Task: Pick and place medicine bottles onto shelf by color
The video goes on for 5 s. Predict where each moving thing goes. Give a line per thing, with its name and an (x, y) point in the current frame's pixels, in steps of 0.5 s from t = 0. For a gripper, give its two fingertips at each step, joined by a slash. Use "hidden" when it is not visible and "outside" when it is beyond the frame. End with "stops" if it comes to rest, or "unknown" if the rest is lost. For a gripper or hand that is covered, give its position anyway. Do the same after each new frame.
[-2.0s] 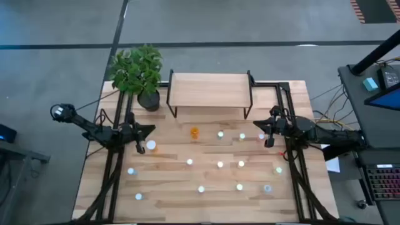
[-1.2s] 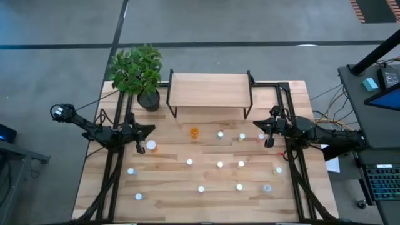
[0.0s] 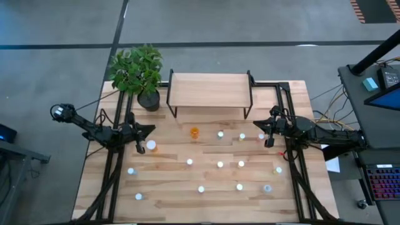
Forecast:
robot's left gripper: (156, 128)/(157, 128) (156, 128)/(157, 128) (155, 126)/(155, 127) (151, 120)/(151, 121) (154, 125)/(154, 126) (170, 133)/(171, 133) (191, 146)/(191, 146) (209, 150)/(209, 151) (201, 152)/(201, 153) (190, 159)/(190, 162) (189, 159)/(189, 169)

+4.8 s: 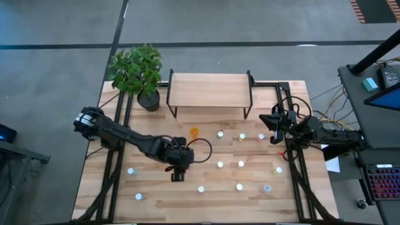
small pink bottle with white cap: hidden hidden (189, 163) (189, 164) (195, 154) (194, 124) (189, 98) (187, 96) stops
robot's left gripper: (189, 158)/(188, 168) (190, 159)/(191, 169) (191, 158)/(191, 168) (191, 160)/(191, 166) (197, 158)/(197, 162) (196, 111)/(198, 115) (187, 92)/(190, 95) (185, 89)/(188, 92) (183, 88)/(189, 92) (189, 85)/(193, 90) (195, 118)/(193, 127)

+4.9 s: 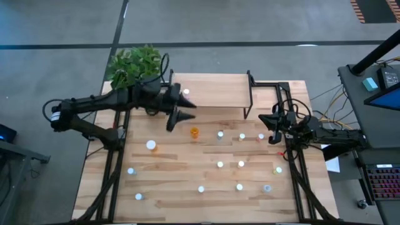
small grey-green bottle with white cap: (220, 136) (220, 136) (220, 136) (220, 136) (220, 136) (220, 136) (220, 136) (220, 136) (220, 136) (220, 131) (221, 109)
robot's left gripper: (196, 109)/(196, 118) (183, 127)/(180, 137) (172, 119)/(171, 130) (165, 119)/(164, 130) (164, 118)/(164, 128) (165, 118)/(164, 128) stops
robot's right gripper: (254, 117)/(254, 117) (247, 117)/(247, 117) (234, 127)/(234, 127) (226, 137)/(226, 137) (223, 143)/(225, 137) (219, 143)/(223, 133) (220, 142)/(224, 132) (217, 138)/(222, 130) (217, 136)/(220, 131) (217, 136)/(219, 133) (207, 134)/(209, 130)

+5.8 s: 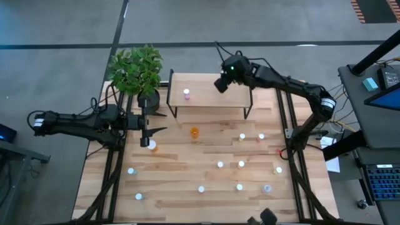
large amber bottle with white cap: (152, 146) (152, 146) (152, 146) (152, 146) (152, 146) hidden (152, 146) (152, 146) (152, 146) (152, 148) (171, 161)
robot's left gripper: (167, 116)/(167, 127) (167, 117)/(168, 127) (168, 117)/(168, 127) (169, 118)/(169, 128) (177, 126)/(176, 135) (155, 139)/(159, 144) (147, 139)/(154, 147) (146, 139)/(154, 147) (147, 140)/(154, 147) (148, 143)/(154, 149) (168, 155)/(171, 161)
robot's right gripper: (222, 73)/(225, 70) (220, 72)/(223, 70) (217, 75)/(222, 71) (219, 76)/(225, 70) (224, 116)/(227, 106) (229, 129)/(231, 119) (233, 133)/(234, 123) stops

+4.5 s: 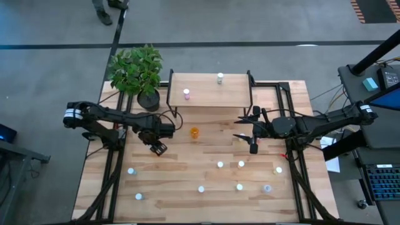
large amber bottle with white cap: (152, 148) (171, 161) (193, 133) hidden (188, 69) hidden hidden hidden hidden (187, 81) (187, 81)
robot's left gripper: (148, 143)/(154, 149) (168, 155)/(171, 161) (187, 124)/(189, 133) (186, 76)/(189, 85) (181, 66)/(184, 74) (181, 70)/(184, 77) (181, 72)/(184, 79) (181, 73)/(184, 80) (183, 74)/(186, 83) (177, 69)/(181, 79) (193, 79)/(195, 92)

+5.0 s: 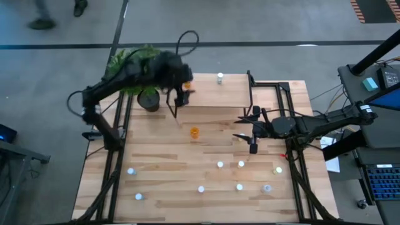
small pale bottle with white cap: (220, 165) (220, 165) (220, 165) (220, 165) (220, 165) (220, 165) (223, 120) (233, 82) (235, 74) stops
robot's left gripper: (193, 79)/(195, 92) (194, 109)/(195, 123) (188, 111)/(189, 125) (187, 110)/(188, 124) (187, 110)/(188, 124) (187, 111)/(188, 125) (184, 113)/(185, 127) (177, 111)/(178, 125) stops
robot's right gripper: (232, 134)/(233, 123) (228, 144)/(228, 134) (222, 163)/(222, 154) (220, 170)/(220, 160) (219, 169)/(218, 163) (219, 167)/(219, 162) (218, 125)/(220, 120) (232, 80)/(235, 78) (232, 75)/(236, 72) stops

